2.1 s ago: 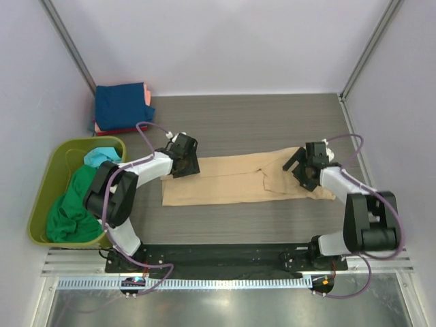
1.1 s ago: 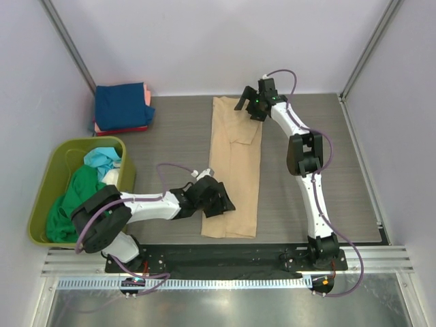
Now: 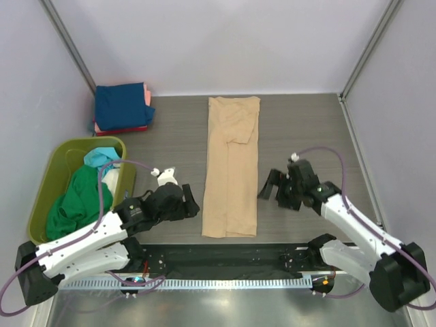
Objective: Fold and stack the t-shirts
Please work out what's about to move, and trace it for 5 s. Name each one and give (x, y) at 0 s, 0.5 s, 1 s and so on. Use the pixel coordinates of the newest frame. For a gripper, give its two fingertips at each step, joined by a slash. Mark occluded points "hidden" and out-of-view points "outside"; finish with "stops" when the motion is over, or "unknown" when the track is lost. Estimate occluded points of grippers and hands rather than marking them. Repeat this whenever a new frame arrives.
tan t-shirt: (232, 167) (232, 167) (232, 167) (232, 167) (234, 170) (234, 151) (234, 145) stops
robot's left gripper: (182, 210)/(198, 207) (183, 221)/(199, 218) (191, 226)/(205, 223) (200, 228)/(208, 226) (209, 228)/(209, 228) (205, 194)/(206, 194) (209, 158)/(209, 158) (206, 144)/(207, 144) (200, 122)/(211, 116) (196, 169)/(208, 164) (202, 180)/(213, 176)
robot's right gripper: (258, 196)/(278, 204) (248, 222)/(262, 228) (252, 229)/(254, 230) (253, 230)/(254, 230) (257, 231)/(257, 231) (258, 196)/(259, 196) (265, 166)/(265, 166) (259, 150)/(259, 151) (258, 116)/(272, 123) (258, 180)/(271, 186) (255, 182)/(263, 187)

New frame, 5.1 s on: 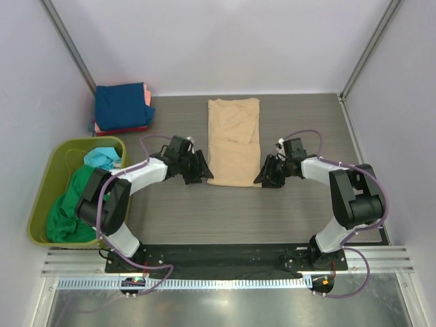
tan t-shirt: (234, 143) (234, 143) (234, 147) (233, 163) (233, 162) (231, 161) (231, 156) (231, 156) (232, 155) (223, 148) (190, 127)
robot's left gripper: (203, 181)/(213, 177) (207, 185)/(215, 181) (210, 186)/(210, 186) (214, 200)/(214, 200) (207, 175)/(207, 175) (200, 149)/(200, 149) (202, 137)/(207, 133) (193, 141)/(206, 135) (203, 149)/(214, 143) (216, 141)/(217, 141) (183, 105)/(183, 105)
robot's right gripper: (255, 182)/(261, 186) (256, 183)/(259, 185) (259, 186)/(259, 186) (268, 194)/(268, 194) (269, 167)/(269, 168) (260, 144)/(260, 144) (253, 130)/(259, 132) (259, 136)/(273, 142) (261, 153)/(275, 160) (260, 154)/(273, 161) (259, 151)/(272, 158)

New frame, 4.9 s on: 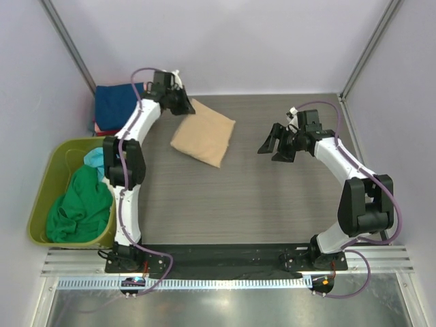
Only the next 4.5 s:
tan t-shirt: (204, 133) (158, 111) (145, 100) (136, 91) (130, 94) (123, 101) (119, 104) stops
robot's left gripper: (194, 112)/(194, 112) (160, 94)/(160, 94) (136, 73)/(137, 73) (123, 68)/(124, 67) (123, 71)/(123, 71) (106, 71)/(107, 71) (87, 75)/(103, 62) (92, 65)/(112, 49) (98, 157)/(120, 139) unknown
robot's right gripper: (259, 152)/(272, 158) (258, 153)/(271, 159) (257, 152)/(269, 159) (255, 152)/(267, 158) (253, 154)/(265, 161) (251, 158)/(263, 165) (246, 163)/(258, 169) (241, 164)/(254, 167) (227, 181)/(242, 181) unknown

